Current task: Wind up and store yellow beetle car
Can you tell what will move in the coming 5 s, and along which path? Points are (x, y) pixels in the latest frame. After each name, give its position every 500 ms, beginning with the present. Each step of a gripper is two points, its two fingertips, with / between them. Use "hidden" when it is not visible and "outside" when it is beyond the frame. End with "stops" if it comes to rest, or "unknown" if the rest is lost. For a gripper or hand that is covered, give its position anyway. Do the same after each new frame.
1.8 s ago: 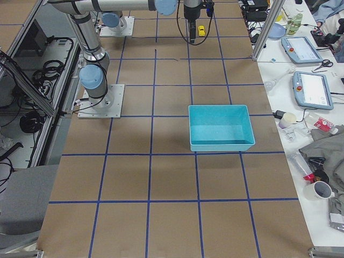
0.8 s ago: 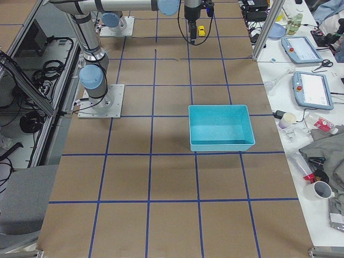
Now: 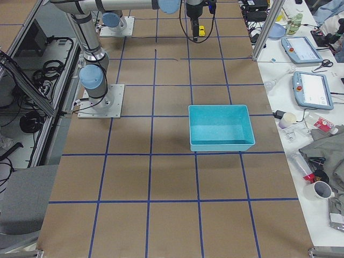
robot's left gripper: outside outside outside outside outside outside (190, 6)/(201, 9) (194, 19)/(206, 20) (196, 26)/(206, 27) (195, 28)/(206, 29) (199, 29)/(206, 30)

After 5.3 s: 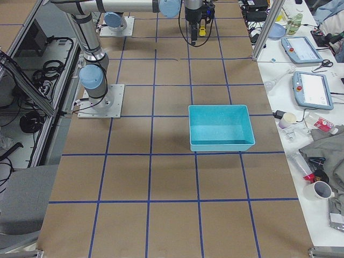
yellow beetle toy car: (202, 31) (203, 33) (203, 35) (202, 36) (201, 36) (200, 32) (200, 27) (200, 23) (200, 24) (200, 40) (201, 77)
robot's left gripper: (201, 29)/(206, 29) (202, 30)/(207, 30) (200, 35)/(205, 35) (200, 36)/(205, 36) (199, 34)/(204, 34) (199, 30)/(204, 30) (199, 25)/(204, 25) (198, 21)/(203, 22) (198, 19)/(203, 19) (197, 15)/(207, 16) (198, 6)/(208, 8)

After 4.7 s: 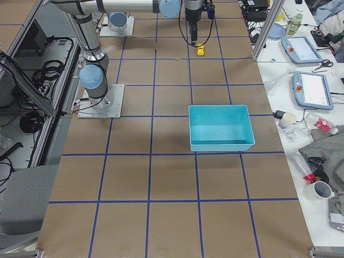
yellow beetle toy car: (200, 50) (201, 98) (201, 102) (201, 102) (201, 102) (201, 102) (201, 102) (201, 102) (202, 102) (203, 102) (206, 100)
robot's left gripper: (198, 13)/(208, 13) outside/(208, 2) outside outside outside outside outside stops
robot's right gripper: (192, 35)/(193, 45) (192, 35)/(193, 45) (192, 35)/(194, 46) (193, 46)/(200, 56) (192, 67)/(206, 74) (197, 87)/(212, 89) (195, 94)/(209, 94) (196, 97)/(210, 96) (197, 100)/(211, 99) (199, 102)/(208, 101) (203, 99)/(209, 99)

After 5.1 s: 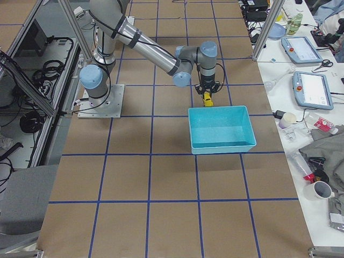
yellow beetle toy car: (207, 99) (219, 94) (220, 104) (219, 117) (218, 124) (218, 127) (219, 130) stops
robot's right gripper: (204, 98)/(210, 98) (215, 92)/(222, 90) (220, 103)/(224, 100) (218, 117)/(219, 112) (218, 128)/(218, 122) (219, 131)/(219, 125) (219, 132)/(219, 126) (219, 133)/(220, 121) (217, 111)/(223, 99) (209, 77)/(223, 70) (205, 54)/(222, 53)

